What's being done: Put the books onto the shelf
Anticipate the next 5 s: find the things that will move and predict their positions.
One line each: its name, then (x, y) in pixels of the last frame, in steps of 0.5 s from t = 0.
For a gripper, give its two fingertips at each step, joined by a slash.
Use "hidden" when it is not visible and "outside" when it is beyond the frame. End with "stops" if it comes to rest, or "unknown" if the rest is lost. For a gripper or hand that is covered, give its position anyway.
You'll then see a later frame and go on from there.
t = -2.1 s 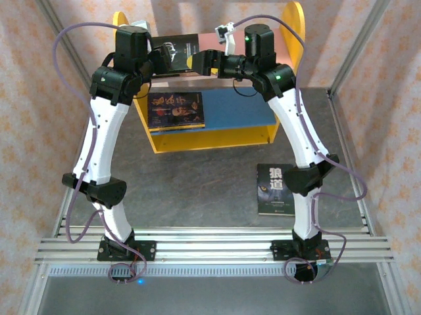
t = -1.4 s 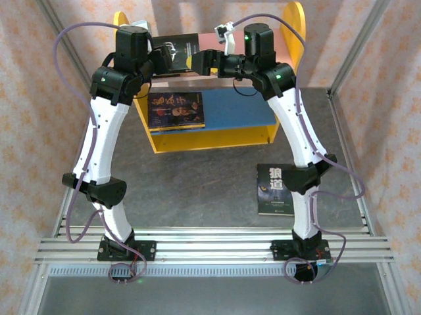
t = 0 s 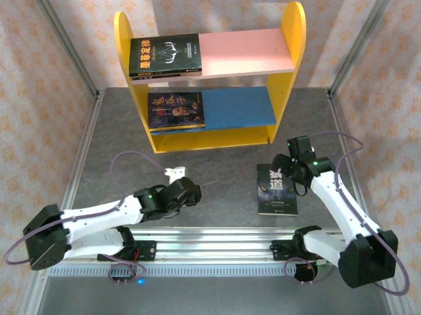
black wolf-cover book: (277, 189) (277, 189) (263, 187) (240, 184) (227, 183) (211, 183) (199, 182) (196, 182) stops
robot's left gripper: (186, 191)/(197, 190) (206, 194)/(217, 193) (208, 188)/(219, 186) (208, 188)/(219, 185) (208, 187)/(219, 185) (194, 186)/(205, 184) (189, 189)/(199, 185) (187, 189)/(197, 185) (186, 186)/(194, 184) (183, 184)/(192, 181) (185, 182)/(188, 182)
robot's right gripper: (278, 166)/(301, 176) (279, 178)/(295, 189) (267, 181)/(280, 187) (242, 180)/(255, 183) (233, 178)/(242, 180) (221, 179)/(225, 180) (209, 179)/(212, 180) (207, 182)/(211, 182) (202, 183)/(211, 184) (201, 183)/(211, 184) (204, 187)/(217, 187)

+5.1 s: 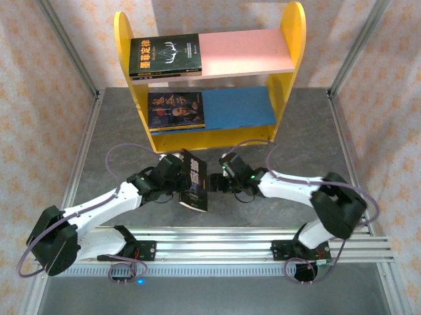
black wolf-cover book: (193, 180) (201, 152) (209, 95) (201, 49) (193, 28) (187, 26) (184, 26) (185, 28) (189, 28) (194, 31) (183, 42)
robot's left gripper: (186, 180)/(189, 180) (196, 158)/(199, 158) (192, 96)/(196, 96) (194, 56)/(198, 55) (185, 34)/(188, 32) (182, 41)/(185, 39) (181, 39)/(184, 37) (179, 40)/(181, 38) (155, 48)/(168, 42) (121, 60)/(138, 56) (137, 55)/(154, 53)
robot's right gripper: (207, 185)/(221, 185) (231, 148)/(248, 147) (239, 126)/(257, 125) (221, 84)/(241, 86) (206, 63)/(222, 71) (206, 55)/(213, 68) (205, 53)/(207, 66) (204, 52)/(204, 55) (213, 47)/(214, 48) (215, 43)/(217, 44) (203, 55)/(205, 56)

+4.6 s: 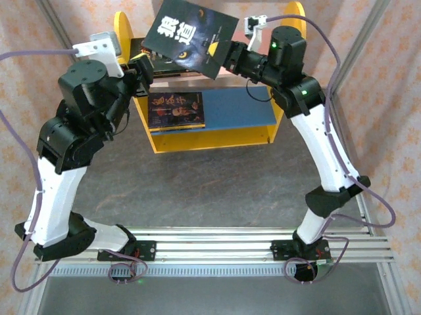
black wolf-cover book: (191, 37) (182, 43) (177, 48) (176, 48) (178, 51) (180, 54) (181, 54) (178, 52) (176, 51) stops
robot's left gripper: (124, 60)/(142, 57) (141, 54)/(157, 52) (144, 54)/(159, 52) stops
robot's right gripper: (211, 49)/(213, 50) (202, 53)/(204, 54) (196, 57)/(198, 58) (195, 53)/(198, 55) (194, 51)/(200, 56) (194, 60)/(204, 66) (196, 65)/(208, 71) (198, 65)/(207, 69) (200, 55)/(204, 57) stops

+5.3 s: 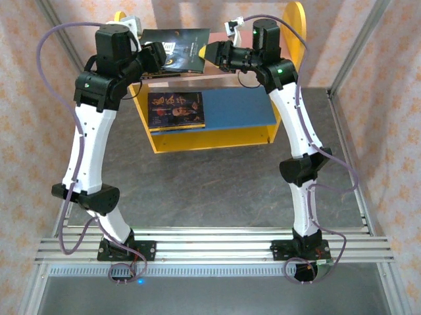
robot's left gripper: (146, 53)/(159, 49) (147, 53)/(160, 50) (146, 53)/(159, 50) (147, 53)/(160, 50) (149, 54)/(162, 51) (152, 55)/(165, 52) (152, 47)/(167, 45) (157, 52)/(171, 52) (157, 54)/(171, 53) (157, 58)/(171, 57) (157, 58)/(171, 57)
robot's right gripper: (199, 55)/(202, 57) (201, 54)/(206, 57) (204, 57)/(210, 59) (203, 55)/(208, 57) (201, 50)/(206, 53) (200, 46)/(205, 50) (199, 48)/(205, 51) (200, 50)/(206, 53) (199, 48)/(205, 52) (197, 47)/(202, 51) (196, 47)/(201, 51)

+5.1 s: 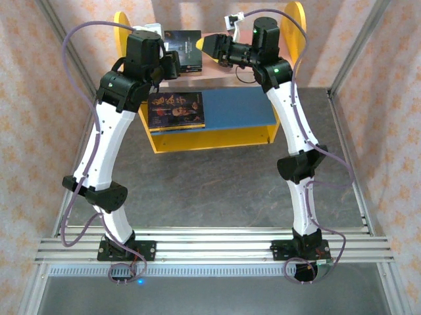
robot's left gripper: (158, 59)/(172, 57) (159, 61)/(173, 59) (146, 54)/(162, 52) (145, 55)/(159, 54) (146, 57)/(159, 55) (154, 58)/(166, 57) (157, 59)/(169, 58) stops
robot's right gripper: (196, 47)/(201, 51) (195, 47)/(200, 52) (195, 52)/(201, 54) (195, 59)/(203, 60) (195, 59)/(203, 60) (195, 58)/(203, 60) (193, 55)/(201, 59) stops

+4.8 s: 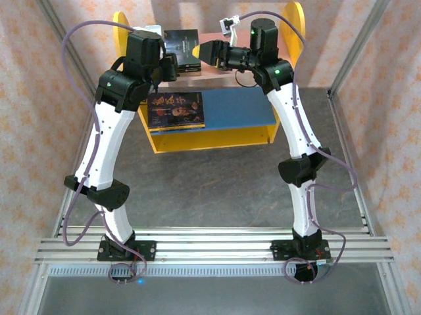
robot's left gripper: (157, 61)/(169, 60) (157, 61)/(169, 60) (157, 61)/(169, 60) (152, 60)/(168, 59) (135, 61)/(152, 59) (124, 106)/(142, 104) (120, 138)/(141, 136) (109, 136)/(140, 133) (98, 141)/(130, 137) (94, 158)/(123, 151) (104, 159)/(131, 152)
robot's right gripper: (192, 55)/(199, 57) (194, 56)/(199, 58) (194, 56)/(199, 58) (194, 53)/(202, 56) (204, 57)/(215, 60) (226, 108)/(241, 109) (241, 143)/(260, 142) (256, 132)/(278, 134) (279, 135)/(305, 139) (289, 137)/(314, 144) (295, 143)/(318, 153)

